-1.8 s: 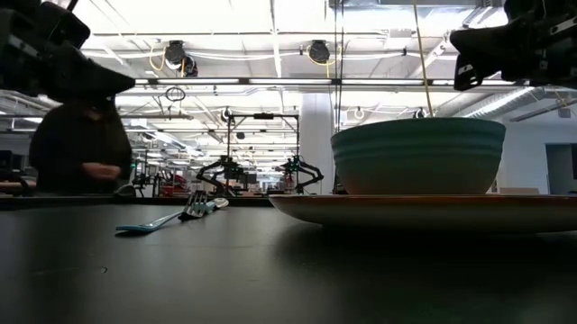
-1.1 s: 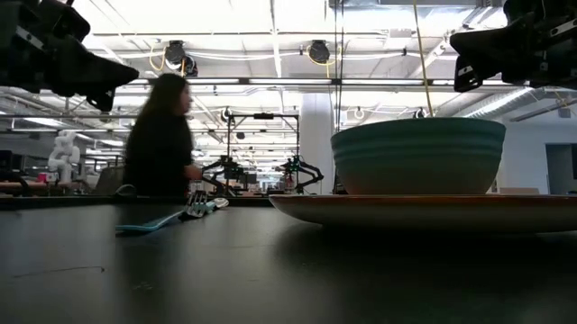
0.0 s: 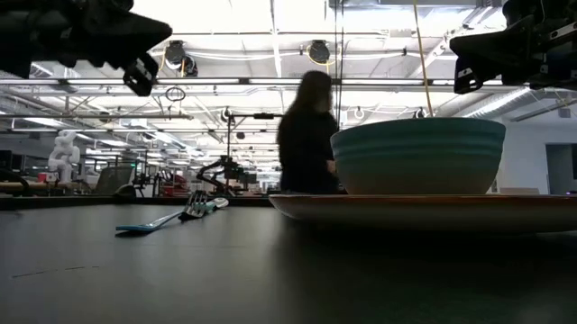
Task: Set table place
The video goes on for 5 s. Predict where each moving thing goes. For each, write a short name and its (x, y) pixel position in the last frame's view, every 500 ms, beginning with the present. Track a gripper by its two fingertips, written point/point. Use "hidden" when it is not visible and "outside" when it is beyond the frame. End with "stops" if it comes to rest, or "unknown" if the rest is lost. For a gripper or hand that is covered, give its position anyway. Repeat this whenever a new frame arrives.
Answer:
left gripper: (171, 32)/(170, 28) (212, 40)/(211, 35) (208, 64)/(209, 60) (204, 89)/(208, 85) (207, 152)/(211, 149) (229, 150)/(233, 147) (205, 157)/(218, 151) (184, 174)/(227, 155) (172, 183)/(215, 162) (197, 164)/(232, 133) (223, 144)/(249, 104)
right gripper: (450, 44)/(451, 40) (450, 46)/(451, 41) (450, 53)/(451, 49) (450, 61)/(451, 56) (450, 62)/(451, 58) (450, 63)/(451, 59) (450, 67)/(451, 63) stops

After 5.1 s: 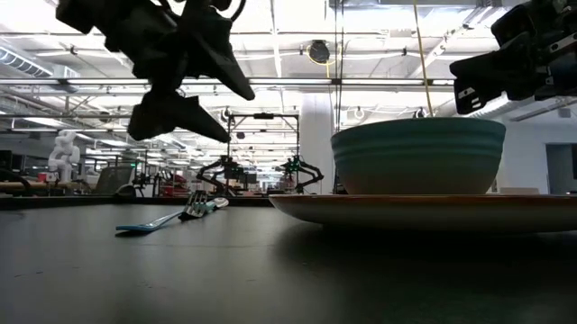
left gripper: (228, 140)/(252, 98) (227, 113)/(255, 59) (265, 65)/(282, 5) (199, 83)/(234, 41) (187, 120)/(228, 97) (176, 179)/(224, 166) (172, 183)/(217, 174) (170, 190)/(214, 183) (164, 209)/(211, 205) (162, 219)/(207, 218) (163, 221)/(200, 221)
right gripper: (450, 69)/(451, 65) (450, 72)/(451, 67) (452, 83)/(453, 78) (450, 71)/(451, 67) (452, 82)/(453, 78) (452, 88)/(453, 84) (452, 91)/(453, 87) stops

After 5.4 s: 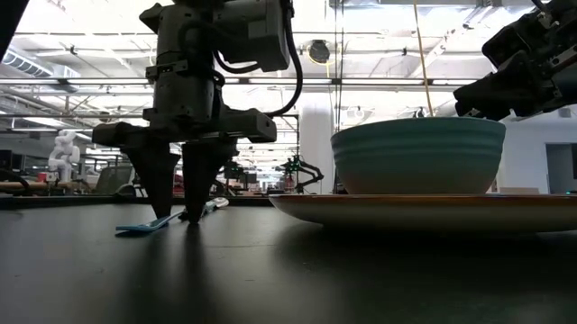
fork with blue handle: (168, 217) (186, 199) (205, 180) (230, 166) (260, 154) (289, 142) (302, 138) (299, 142) (298, 147) (306, 156) (312, 170)
left gripper: (164, 222)/(194, 223) (188, 204)/(208, 204) (212, 185)/(223, 184) (238, 171)/(246, 169) (266, 160)/(274, 158) (294, 148)/(302, 146) (305, 144)/(314, 142) (303, 148)/(312, 145) (301, 152)/(310, 149) (306, 159)/(315, 156) (313, 173)/(322, 170)

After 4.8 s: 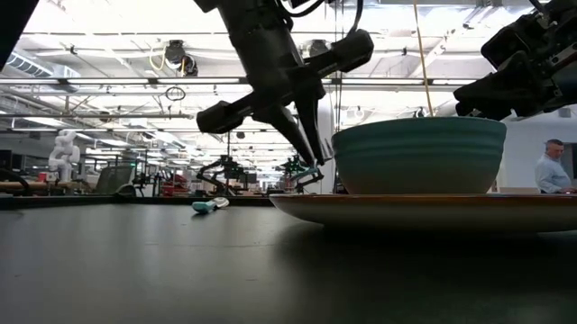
fork with blue handle: (313, 165) (310, 177) (311, 179) (309, 182) (302, 188) (308, 192) hidden hidden hidden hidden hidden
teal ribbed bowl: (418, 156) (418, 156) (418, 156) (418, 156) (420, 156) (426, 156) (429, 156) (429, 156) (429, 156) (435, 156) (435, 156)
left gripper: (313, 167)/(322, 165) (313, 181)/(321, 178) (313, 182)/(321, 180) (313, 185)/(321, 183) (315, 194)/(324, 191) (328, 200)/(337, 198) (328, 202)/(337, 199) (328, 202)/(337, 199) (325, 202)/(337, 199) (321, 202)/(341, 198) (311, 200)/(330, 196)

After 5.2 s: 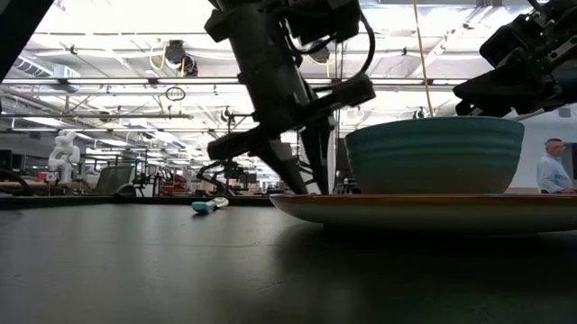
left gripper: (307, 199)/(326, 195) (288, 182)/(307, 177) (292, 176)/(298, 175) (304, 169)/(309, 167) (316, 162)/(321, 160) outside outside outside outside outside outside
right gripper: (453, 92)/(454, 87) (453, 92)/(454, 87) (453, 92)/(454, 87) (453, 92)/(454, 87) (453, 92)/(454, 87) (454, 94)/(455, 90) (454, 98)/(455, 93) (454, 101)/(455, 97) (455, 101)/(456, 97) (457, 86)/(458, 81) (457, 60)/(459, 56)

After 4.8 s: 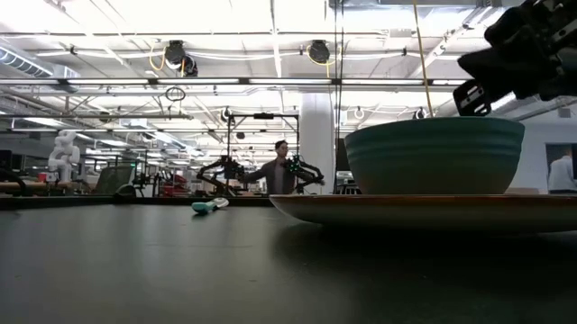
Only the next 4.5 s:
left gripper: outside outside outside (168, 32)/(167, 28) (160, 54)/(160, 50) (156, 70)/(155, 66) (156, 71)/(155, 68) stops
right gripper: (457, 63)/(459, 59) (457, 56)/(459, 51) (457, 56)/(459, 51) (457, 56)/(459, 51) (457, 55)/(459, 50) (457, 50)/(459, 46) stops

